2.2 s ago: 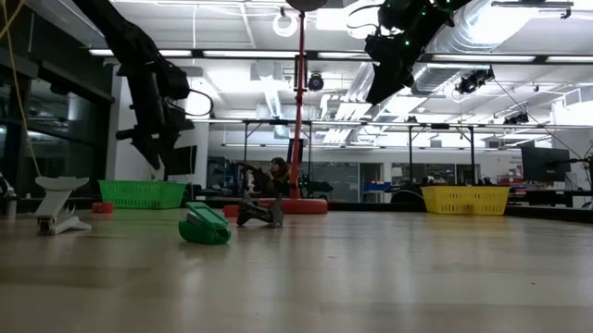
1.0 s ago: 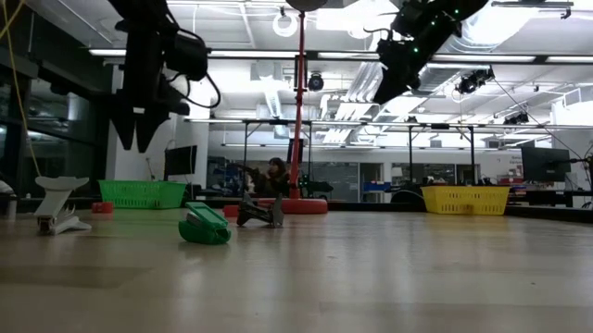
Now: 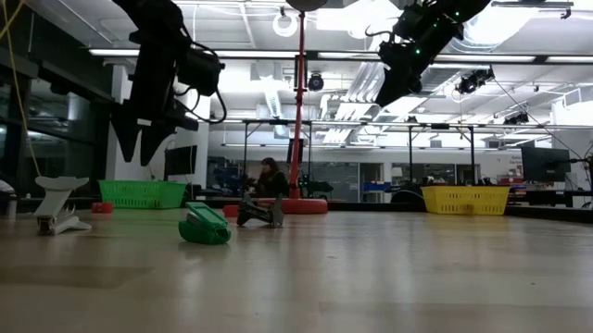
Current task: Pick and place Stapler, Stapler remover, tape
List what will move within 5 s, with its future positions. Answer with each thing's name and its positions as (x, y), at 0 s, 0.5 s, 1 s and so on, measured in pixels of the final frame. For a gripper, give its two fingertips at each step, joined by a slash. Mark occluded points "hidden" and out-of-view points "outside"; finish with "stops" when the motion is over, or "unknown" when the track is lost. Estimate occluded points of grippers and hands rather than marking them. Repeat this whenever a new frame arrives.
red tape roll: (102, 207) (102, 207) (102, 207) (102, 207) (101, 207) (101, 207) (101, 207) (100, 207) (107, 206) (157, 180) (185, 159)
robot's left gripper: (127, 161)/(142, 165) (112, 186)/(130, 189) (98, 185)/(117, 189) (99, 191)/(119, 195) (88, 193)/(108, 198) (102, 199)/(121, 202) (88, 208)/(108, 211) (92, 211)/(109, 214) (106, 210)/(113, 211) (155, 185)/(161, 185) (190, 158)/(194, 157)
robot's right gripper: (376, 103)/(380, 106) (378, 104)/(382, 107) (379, 105)/(383, 108) (379, 105)/(383, 108) (382, 118)/(386, 121) (381, 117)/(384, 120) (381, 117)/(384, 120) (380, 117)/(384, 120) (380, 117)/(384, 120) (378, 113)/(382, 118) (377, 112)/(381, 117)

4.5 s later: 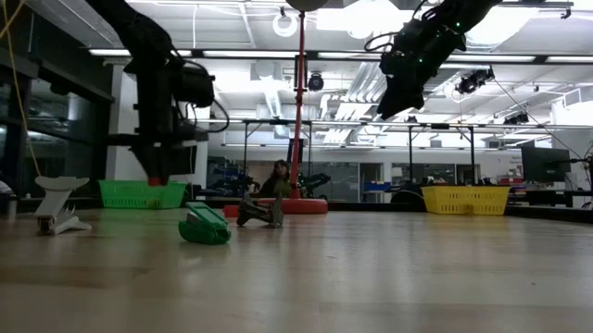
red tape roll: (157, 180) (185, 159) (178, 163) (164, 175) (156, 196) (154, 203) stops
robot's left gripper: (155, 185)/(161, 185) (190, 158)/(194, 157) (187, 160)/(192, 161) (160, 170)/(166, 171) (156, 176)/(166, 178) (152, 177)/(169, 180) (184, 177)/(197, 178) (212, 176)/(217, 176) (223, 177)/(229, 174) (221, 188)/(236, 183) (233, 204)/(256, 195)

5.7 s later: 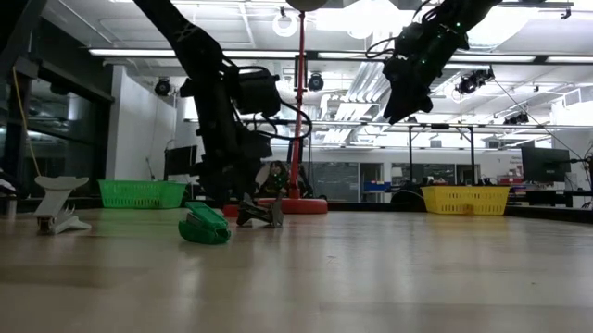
red tape roll: (233, 211) (230, 211) (219, 196) (194, 184) (168, 173) (151, 187) (140, 203) stops
robot's left gripper: (225, 217)/(245, 216) (224, 219)/(232, 219) (220, 202)/(225, 201) (197, 174)/(202, 174) (163, 172)/(168, 173) (153, 178)/(161, 181) (147, 176)/(162, 181) (165, 158)/(175, 161) (187, 151)/(188, 153) (214, 145)/(203, 143) (201, 144)/(184, 139)

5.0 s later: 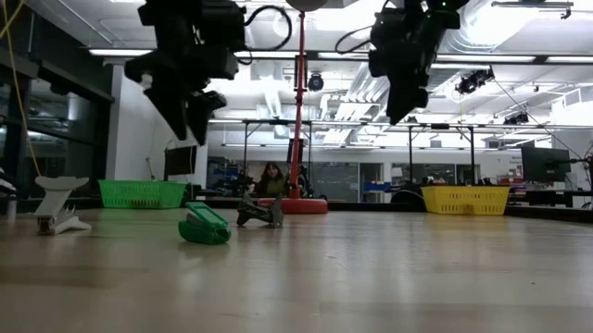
white staple remover: (61, 205) (61, 205) (61, 205) (60, 206) (62, 206) (84, 202) (125, 199) (169, 206) (187, 209) stops
robot's left gripper: (201, 144)/(184, 139) (141, 138)/(153, 129) (65, 123)/(98, 121) (34, 167)/(75, 167) (29, 199)/(71, 206) (47, 205)/(84, 214) (62, 211)/(68, 213) (54, 212)/(56, 213) (51, 186)/(53, 186) (68, 151)/(80, 150) (108, 154)/(128, 148)

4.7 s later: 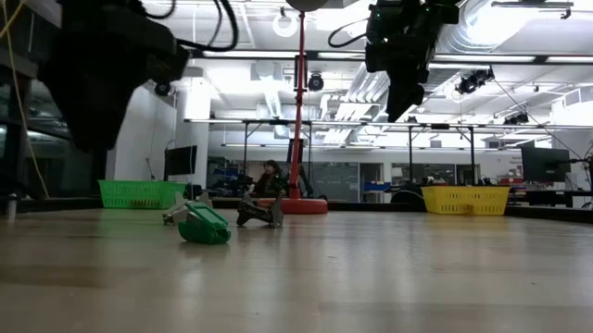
white staple remover: (187, 209) (187, 209) (187, 209) (187, 209) (187, 209) (189, 209) (196, 208) (203, 204) (218, 172) (253, 112) (281, 82)
robot's left gripper: (88, 149)/(106, 146) (123, 156)/(144, 148) (172, 161)/(196, 150) (163, 176)/(187, 172) (167, 203)/(193, 204) (166, 219)/(195, 224) (176, 219)/(193, 223) (179, 219)/(187, 222) (201, 183)/(205, 185) (247, 119)/(250, 119) (272, 98)/(275, 97)
robot's right gripper: (389, 114)/(390, 122) (391, 114)/(393, 122) (392, 114)/(394, 122) (393, 115)/(394, 122) (395, 115)/(397, 123) (397, 115)/(398, 123) (397, 116)/(399, 123) (397, 116)/(399, 123) (389, 106)/(385, 115) (344, 69)/(334, 76) (327, 49)/(314, 52)

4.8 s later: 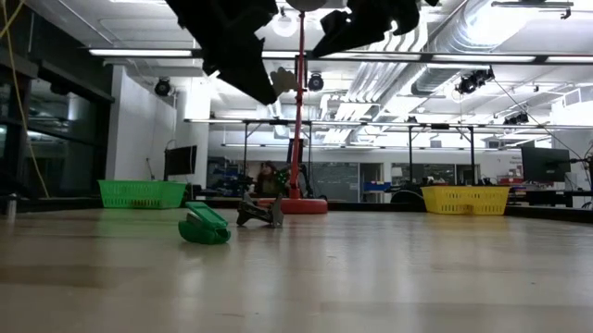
white staple remover: (279, 84) (284, 79) (284, 79) (284, 79) (285, 79) (289, 83) (310, 106) (330, 130) (376, 154) (426, 174) (457, 186)
robot's left gripper: (268, 101)/(272, 100) (275, 96)/(278, 95) (274, 96)/(278, 95) (274, 96)/(278, 95) (274, 97)/(278, 96) (274, 97)/(278, 96) (274, 98)/(277, 97) (271, 98)/(279, 96) (259, 104)/(266, 106) (256, 117)/(260, 121) (256, 126)/(258, 130)
robot's right gripper: (326, 52)/(315, 55) (316, 44)/(298, 48) (300, 78)/(285, 79) (296, 76)/(280, 78) (296, 79)/(285, 82) (295, 80)/(288, 82) (295, 81)/(291, 83) (317, 110)/(314, 111) (385, 151)/(385, 152) (429, 163)/(433, 163) (451, 180)/(458, 179)

